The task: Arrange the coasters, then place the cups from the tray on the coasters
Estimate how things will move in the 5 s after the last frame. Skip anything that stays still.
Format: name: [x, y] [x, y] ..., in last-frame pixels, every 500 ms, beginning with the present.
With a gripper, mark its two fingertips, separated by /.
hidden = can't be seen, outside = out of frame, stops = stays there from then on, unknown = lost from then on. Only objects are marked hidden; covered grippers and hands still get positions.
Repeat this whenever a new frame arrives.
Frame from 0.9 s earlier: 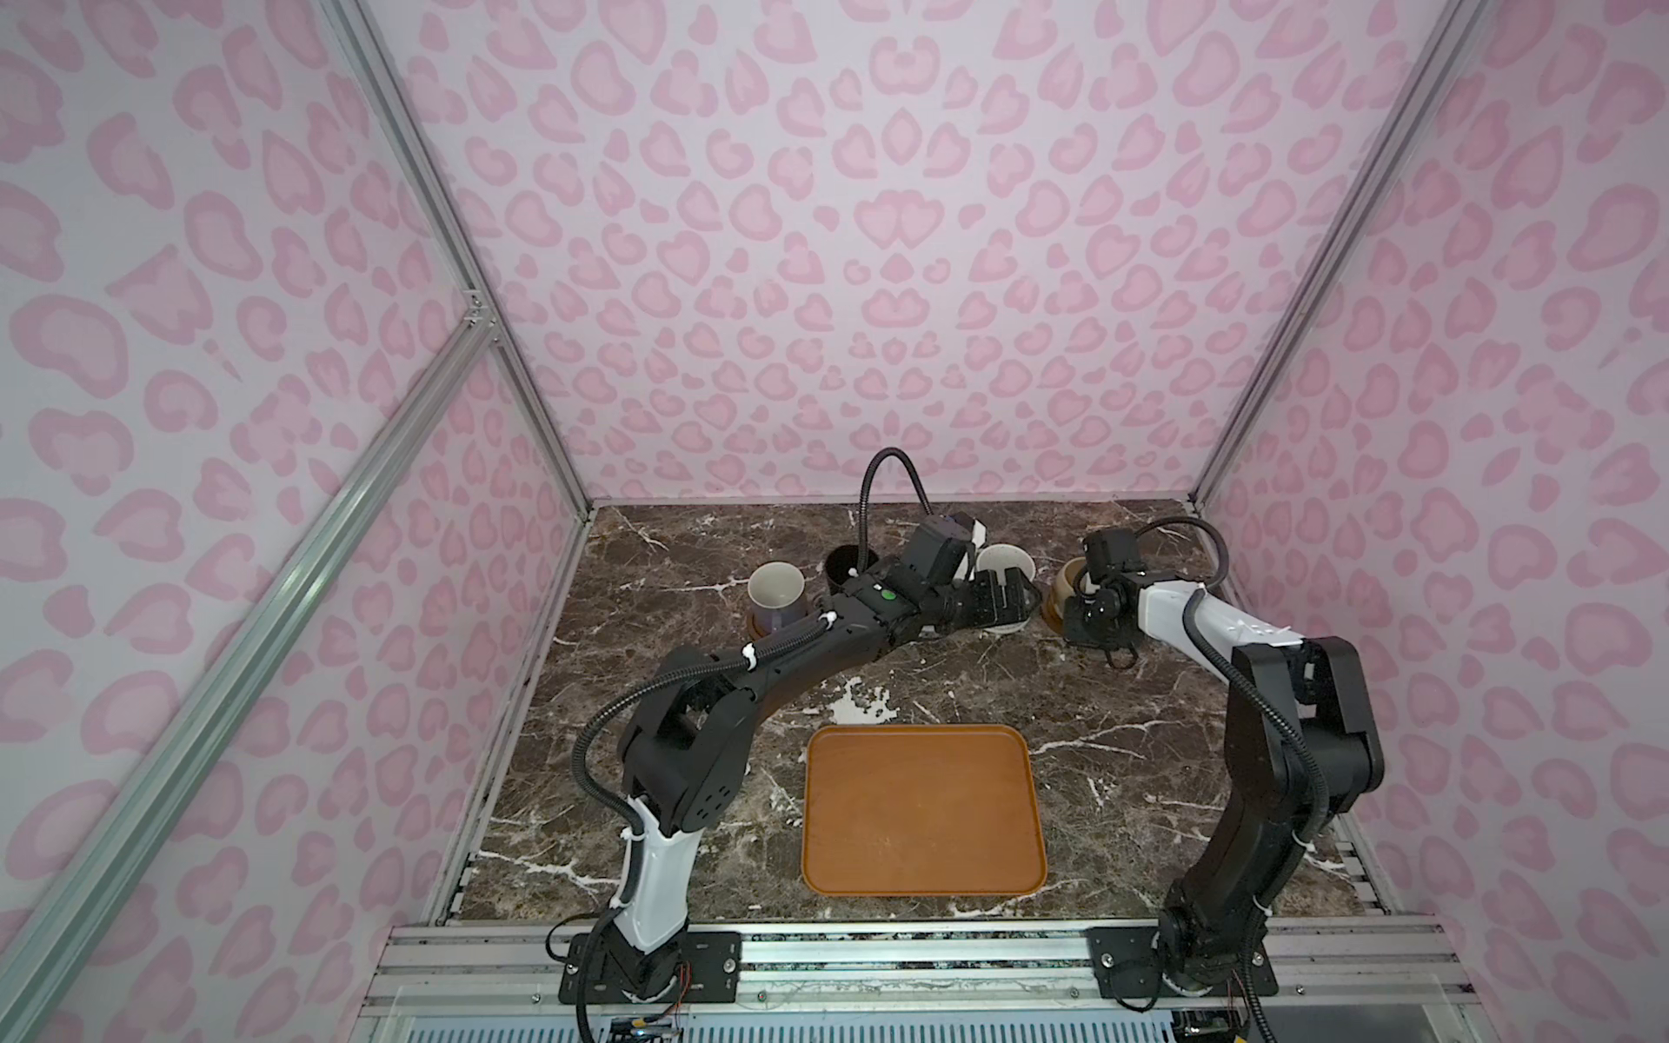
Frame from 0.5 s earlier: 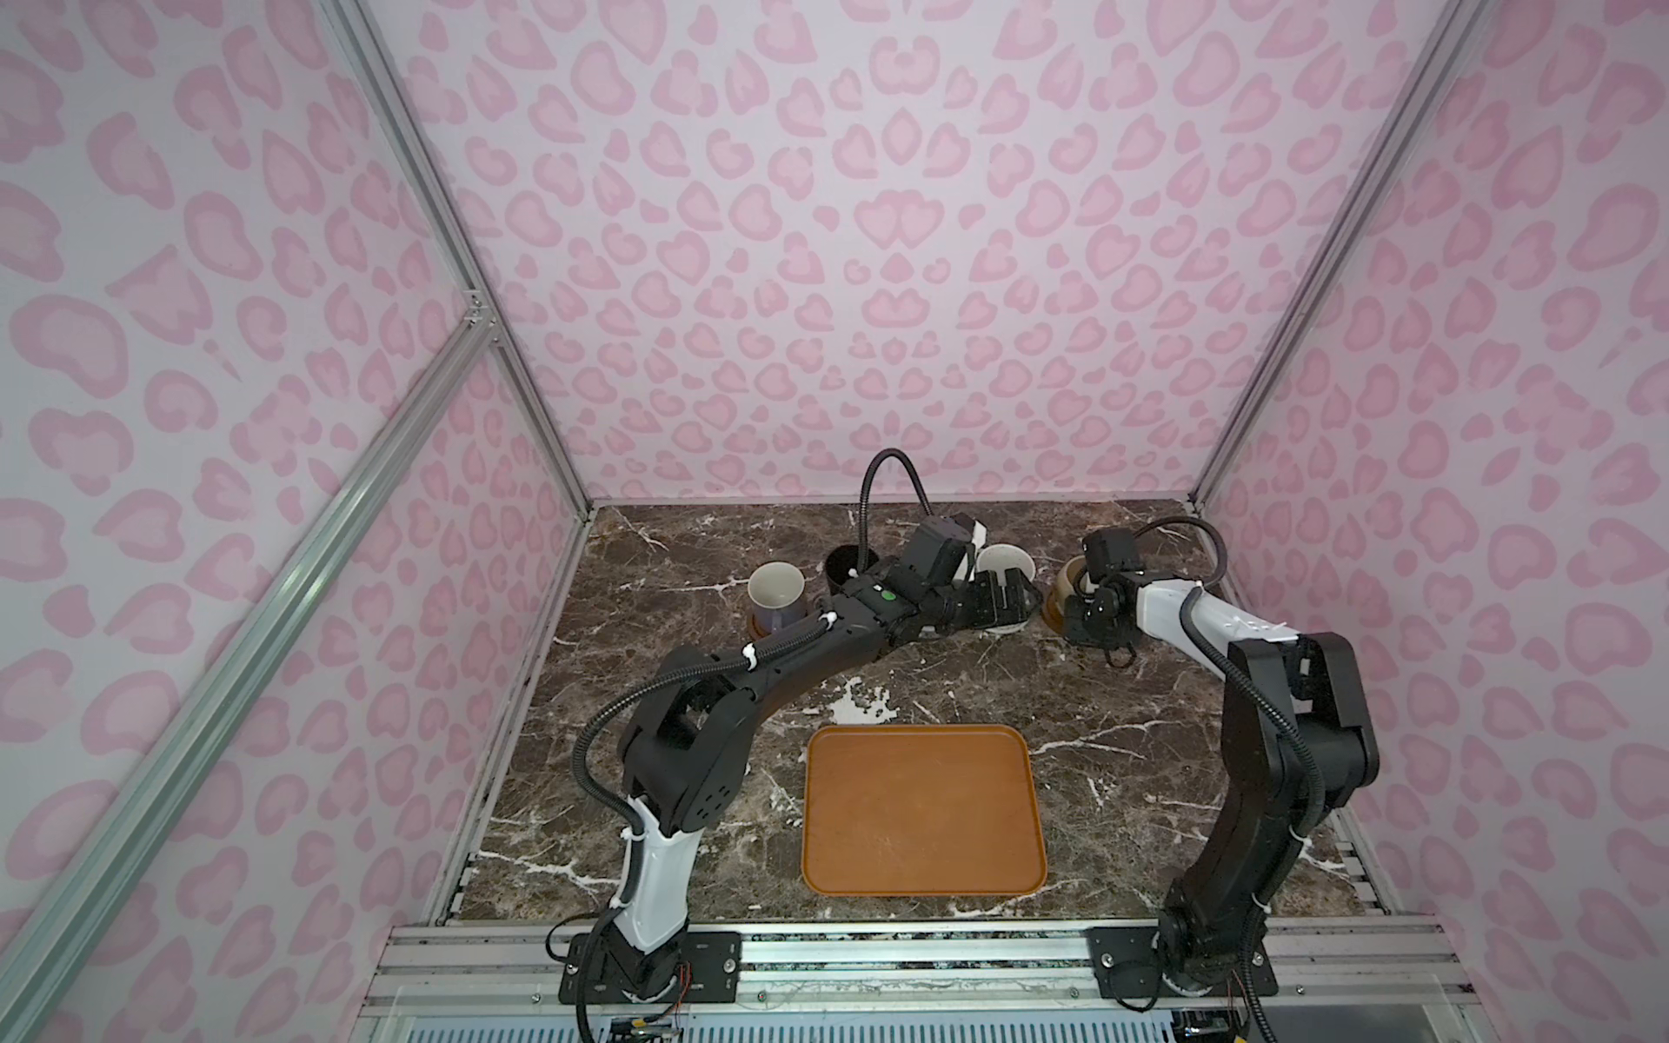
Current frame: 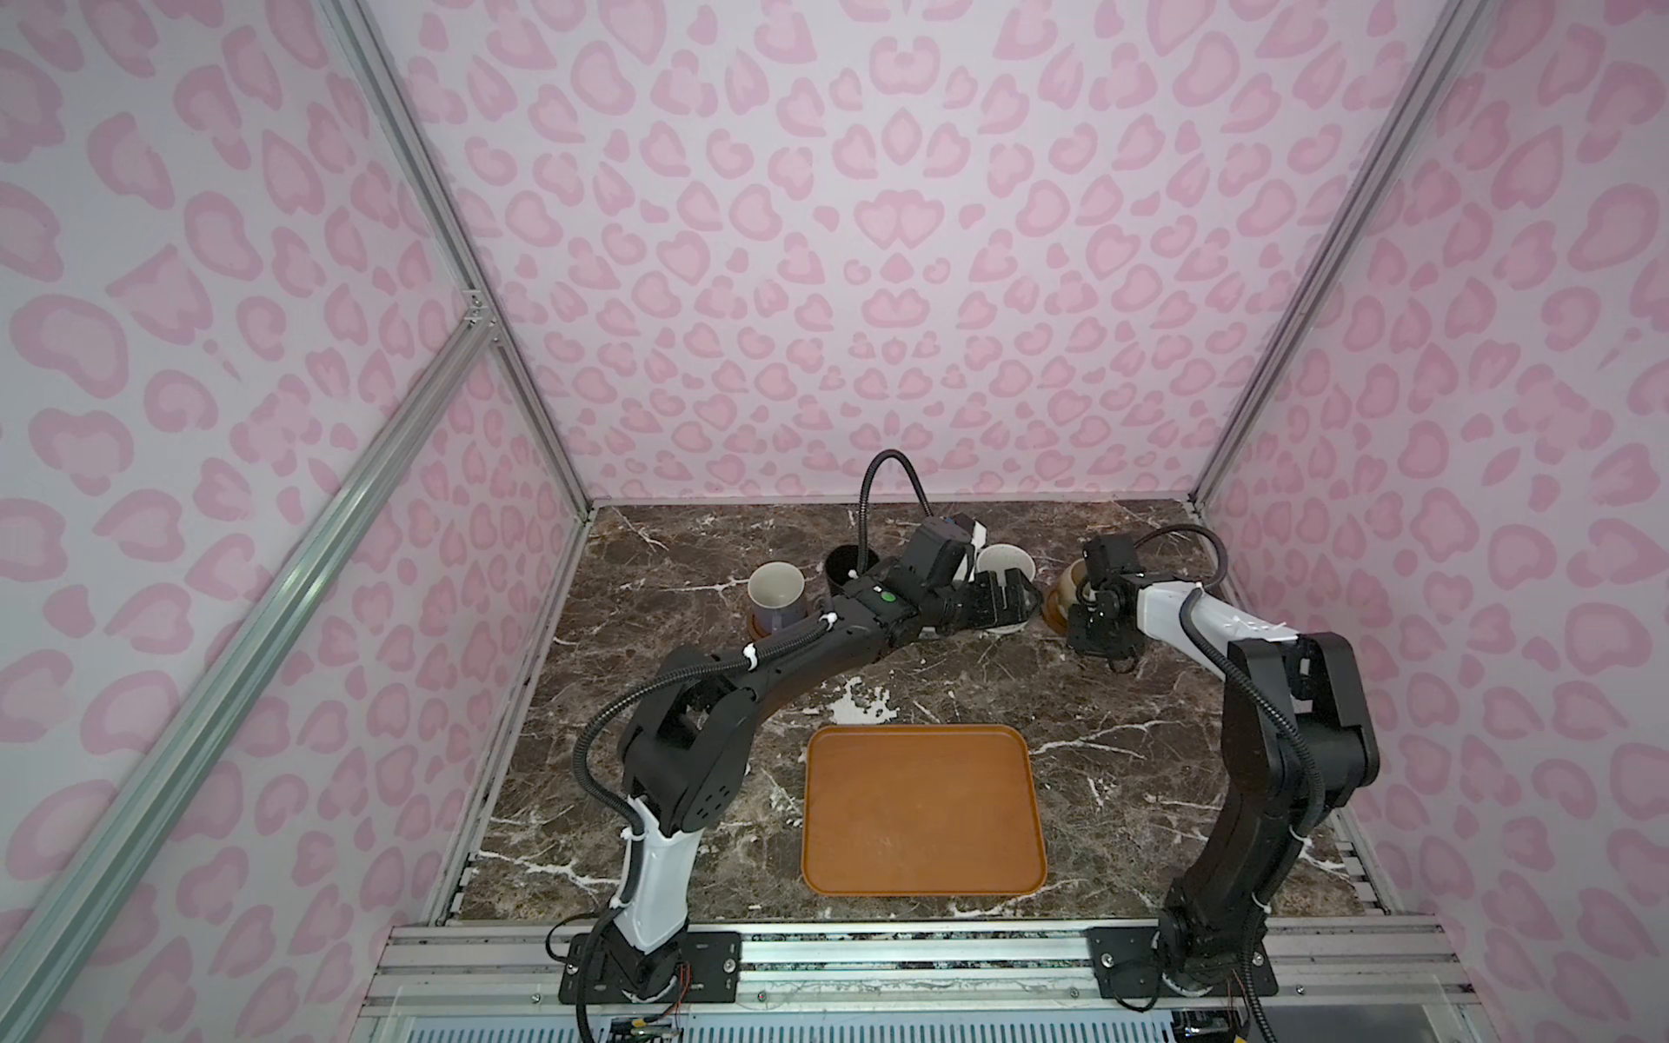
robot's left gripper: [992, 608]/[1044, 598] [991, 609]/[1042, 598] [991, 609]/[1042, 598] [988, 612]/[1041, 602] [988, 612]/[1039, 601] [988, 610]/[1039, 600] [907, 614]/[965, 611] [715, 638]/[784, 631] [611, 681]/[679, 659] [608, 669]/[671, 645] [632, 647]/[692, 634]
robot's right gripper: [1083, 645]/[1101, 647] [1090, 630]/[1107, 632] [1089, 626]/[1099, 628] [1080, 626]/[1090, 628] [1080, 627]/[1093, 629] [1077, 627]/[1106, 632] [1081, 631]/[1149, 645] [1100, 653]/[1167, 663] [1121, 656]/[1190, 666] [1113, 642]/[1178, 651] [1099, 630]/[1167, 637]

